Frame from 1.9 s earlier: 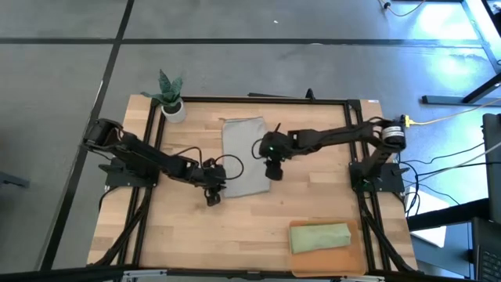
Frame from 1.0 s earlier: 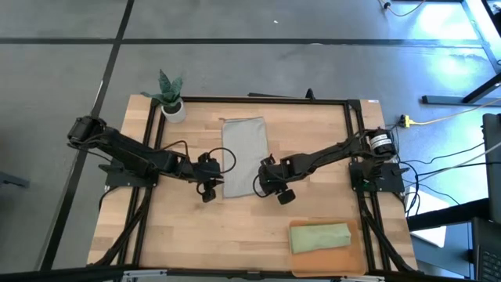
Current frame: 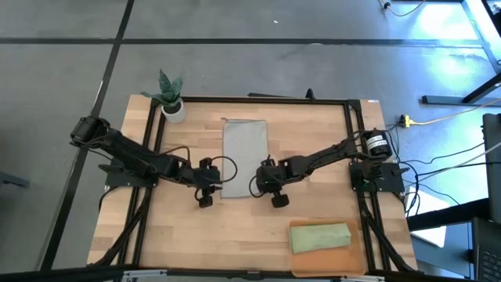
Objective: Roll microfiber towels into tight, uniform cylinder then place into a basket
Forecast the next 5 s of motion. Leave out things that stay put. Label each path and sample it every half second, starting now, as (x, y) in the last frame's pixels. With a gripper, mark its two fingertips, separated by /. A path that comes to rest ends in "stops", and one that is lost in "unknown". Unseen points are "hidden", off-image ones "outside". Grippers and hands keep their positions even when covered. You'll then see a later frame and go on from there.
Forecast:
robot's left gripper: (222, 184)/(222, 188) (221, 189)/(221, 193) (222, 191)/(221, 195) (221, 192)/(221, 195) (226, 190)/(225, 195) (224, 191)/(224, 196) (223, 194)/(223, 194) (220, 189)/(220, 189) (222, 175)/(222, 175) (225, 167)/(225, 167) (226, 166)/(226, 167)
robot's right gripper: (266, 188)/(265, 188) (265, 188)/(265, 188) (265, 189)/(265, 188) (265, 189)/(265, 188) (264, 188)/(264, 187) (264, 187)/(263, 187) (264, 188)/(264, 188) (265, 191)/(265, 191) (265, 179)/(265, 178) (267, 170)/(267, 169) (267, 167)/(268, 166)

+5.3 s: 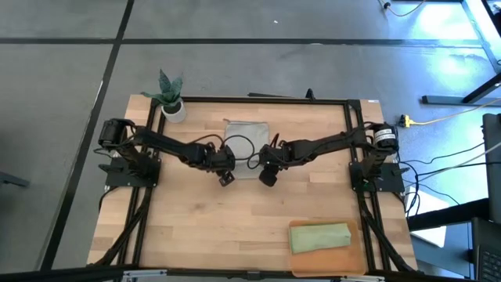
robot's left gripper: (226, 164)/(227, 167) (224, 156)/(226, 160) (223, 164)/(224, 168) (223, 170)/(224, 173) (230, 175)/(231, 179) (233, 178)/(234, 183) (232, 178)/(232, 182) (231, 175)/(231, 180) (228, 181)/(228, 181) (227, 181)/(227, 181) (231, 165)/(231, 165)
robot's right gripper: (266, 167)/(269, 162) (263, 163)/(266, 156) (262, 182)/(262, 174) (265, 179)/(265, 171) (264, 174)/(265, 172) (263, 175)/(263, 174) (263, 175)/(263, 174) (263, 175)/(263, 174) (264, 181)/(264, 181) (265, 186)/(265, 185) (267, 170)/(267, 170)

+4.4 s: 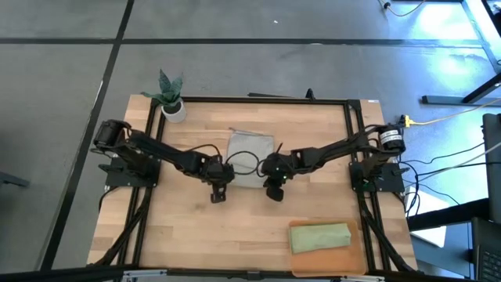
gray microfiber towel: (250, 159) (252, 150) (253, 142) (252, 134) (252, 131) (252, 131) (252, 131) (250, 131) (248, 136) (245, 143) (243, 164)
robot's left gripper: (226, 184)/(226, 184) (229, 169)/(229, 169) (234, 154)/(234, 154) (234, 146)/(234, 146) (234, 138)/(234, 138) (234, 136)/(234, 136) (232, 132)/(235, 135) (229, 129)/(231, 132) (221, 122)/(224, 125) stops
robot's right gripper: (265, 187)/(265, 187) (267, 172)/(267, 171) (270, 160)/(271, 160) (271, 144)/(272, 144) (271, 136)/(271, 136) (268, 135)/(269, 134) (267, 134)/(273, 128) (260, 133)/(266, 127) (257, 143)/(262, 137) (254, 158)/(258, 152) (253, 182)/(256, 175)

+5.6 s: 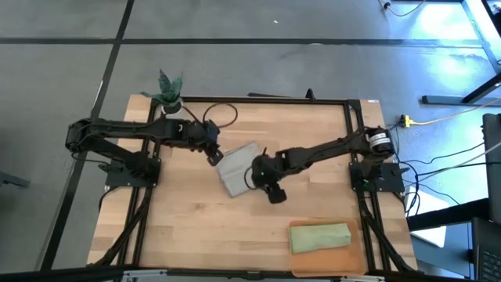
robot's left gripper: (217, 142)/(220, 145) (218, 157)/(220, 160) (217, 165)/(220, 169) (218, 177)/(220, 181) (228, 188)/(229, 193) (228, 189)/(228, 193) (226, 187)/(227, 192) (222, 195)/(222, 195) (222, 186)/(222, 186) (221, 180)/(221, 180) (221, 184)/(221, 184)
robot's right gripper: (261, 189)/(258, 179) (263, 186)/(260, 177) (262, 181)/(261, 177) (256, 183)/(256, 182) (254, 178)/(254, 178) (254, 178)/(254, 177) (254, 178)/(254, 177) (256, 187)/(256, 187) (256, 184)/(256, 184) (256, 175)/(256, 175) (256, 174)/(256, 173)

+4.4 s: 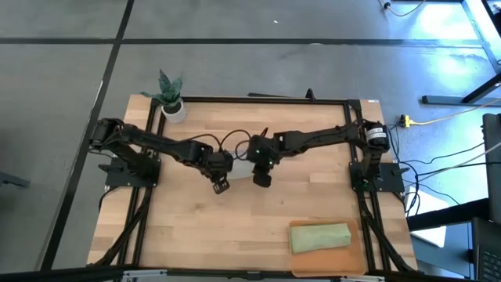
robot's left gripper: (220, 177)/(220, 177) (221, 185)/(221, 185) (221, 188)/(221, 188) (221, 189)/(221, 189) (221, 182)/(221, 182) (220, 183)/(220, 183) (219, 179)/(221, 182) stops
robot's right gripper: (254, 172)/(255, 172) (256, 175)/(256, 175) (256, 178)/(256, 178) (255, 175)/(255, 175) (254, 170)/(254, 170) (251, 174)/(251, 173) (249, 170)/(251, 165) (252, 184)/(251, 178) (252, 193)/(249, 187) (252, 190)/(248, 181) (252, 181)/(250, 174)

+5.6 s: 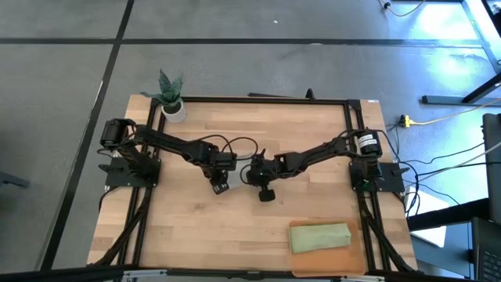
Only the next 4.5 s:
gray microfiber towel: (236, 172) (236, 174) (236, 174) (236, 176) (237, 179) (239, 186) (244, 197) (246, 197) (243, 194) (239, 190)
robot's left gripper: (218, 177)/(220, 181) (214, 175)/(216, 179) (214, 163)/(216, 167) (213, 172)/(214, 176) (212, 176)/(213, 180) (211, 177)/(213, 181) (211, 177)/(213, 181) (214, 174)/(216, 178) (216, 182)/(217, 186) (217, 191)/(217, 196)
robot's right gripper: (251, 183)/(251, 183) (252, 186)/(252, 186) (252, 187)/(252, 187) (253, 188)/(253, 188) (253, 191)/(253, 191) (255, 198)/(255, 198) (259, 206)/(259, 206) (259, 205)/(259, 205) (248, 197)/(248, 197) (249, 191)/(249, 191)

